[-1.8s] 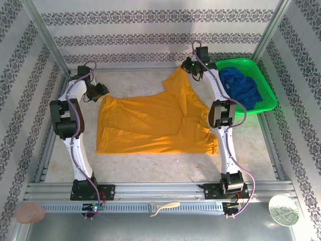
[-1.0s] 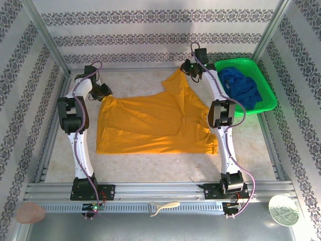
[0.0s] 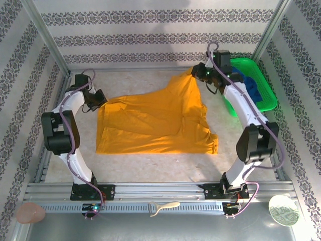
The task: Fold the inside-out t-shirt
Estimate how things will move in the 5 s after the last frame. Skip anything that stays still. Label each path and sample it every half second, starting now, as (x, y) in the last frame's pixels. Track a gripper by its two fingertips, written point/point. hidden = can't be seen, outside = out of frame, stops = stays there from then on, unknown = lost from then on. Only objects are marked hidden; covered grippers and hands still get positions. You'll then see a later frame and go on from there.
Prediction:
orange t-shirt: (159, 120) (156, 130) stops
robot's left gripper: (106, 102)/(106, 102) (101, 115)/(101, 115) (100, 115)/(100, 115) (94, 124)/(99, 116) (99, 114)/(104, 106) (101, 116)/(107, 107) (102, 116)/(108, 107) (102, 116)/(108, 108) (103, 112)/(110, 104) (124, 108)/(132, 102) (124, 113)/(133, 108)
robot's right gripper: (193, 71)/(193, 71) (196, 105)/(196, 106) (203, 118)/(203, 118) (205, 133)/(212, 136) (179, 117)/(188, 118) (179, 126)/(179, 126) (177, 131)/(177, 131) (186, 132)/(194, 133) (188, 138)/(189, 138) (195, 134)/(198, 135) (208, 123)/(221, 132)

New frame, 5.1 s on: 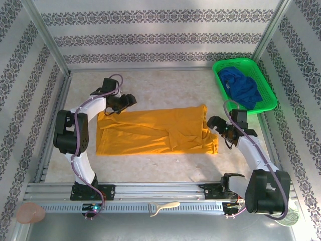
orange t-shirt: (156, 132) (156, 132) (156, 132) (156, 132) (164, 130) (166, 129) (155, 128) (145, 129) (140, 131) stops
robot's left gripper: (127, 109)/(135, 104) (155, 119)/(165, 116) (157, 124)/(166, 121) (157, 124)/(166, 121) (130, 112)/(138, 107) (127, 124)/(135, 119) (120, 109)/(128, 102) (113, 108)/(120, 100) (107, 108)/(113, 99) (136, 121)/(147, 118) (145, 122)/(156, 124)
robot's right gripper: (210, 123)/(224, 133) (210, 128)/(222, 138) (209, 128)/(220, 138) (194, 125)/(205, 133) (200, 127)/(201, 127) (209, 120)/(209, 121) (178, 114)/(179, 114) (152, 118)/(152, 118) (114, 113)/(126, 112) (168, 107)/(177, 110) (165, 112)/(173, 116)

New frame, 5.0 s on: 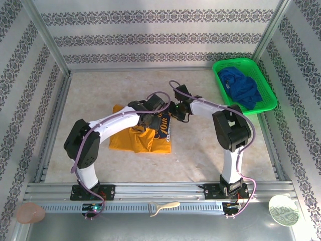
orange t-shirt: (140, 131) (142, 130) (145, 129) (150, 129) (156, 129) (163, 130) (172, 130) (177, 131) stops
robot's left gripper: (145, 122)/(155, 124) (123, 131)/(125, 131) (130, 122)/(141, 121) (154, 127)/(162, 126) (132, 98)/(140, 94) (143, 127)/(151, 123) (142, 98)/(152, 95) (141, 118)/(150, 113) (150, 117)/(159, 113) stops
robot's right gripper: (164, 112)/(173, 116) (171, 115)/(171, 115) (174, 117)/(174, 117) (178, 122)/(178, 122) (183, 126)/(183, 127) (196, 139)/(196, 139) (205, 133)/(212, 140) (189, 101)/(200, 106) (186, 108)/(196, 113) (190, 105)/(200, 110) (182, 107)/(191, 110)

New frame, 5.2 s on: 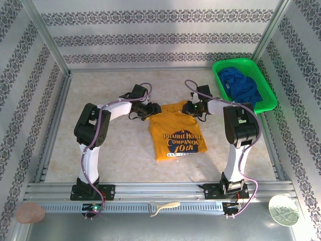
orange t-shirt: (177, 131) (178, 131) (177, 132) (177, 131) (177, 129) (174, 84) (171, 116) (171, 120) stops
robot's left gripper: (152, 117)/(160, 113) (160, 115)/(160, 115) (149, 112)/(161, 108) (159, 119)/(169, 117) (164, 119)/(164, 119) (162, 74)/(162, 74) (159, 108)/(159, 108) (160, 112)/(160, 112) (153, 113)/(160, 113) (158, 99)/(168, 99) (159, 110)/(168, 107)
robot's right gripper: (183, 111)/(186, 112) (186, 113)/(187, 113) (188, 115)/(189, 115) (188, 115)/(189, 115) (189, 113)/(190, 114) (188, 70)/(189, 70) (184, 104)/(184, 104) (188, 112)/(188, 113) (192, 111)/(196, 116) (181, 109)/(182, 110) (184, 116)/(185, 117)

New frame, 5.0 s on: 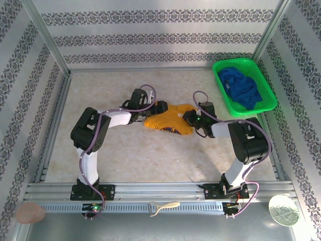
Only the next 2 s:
orange t-shirt: (170, 118) (170, 118) (170, 116) (133, 102) (119, 97)
robot's left gripper: (159, 110)/(168, 107) (146, 114)/(158, 112) (151, 118)/(151, 118) (99, 100)/(109, 95) (87, 108)/(104, 105)
robot's right gripper: (184, 116)/(185, 117) (188, 103)/(192, 107) (205, 106)/(213, 112) (215, 114)/(228, 123) (223, 118)/(240, 125)

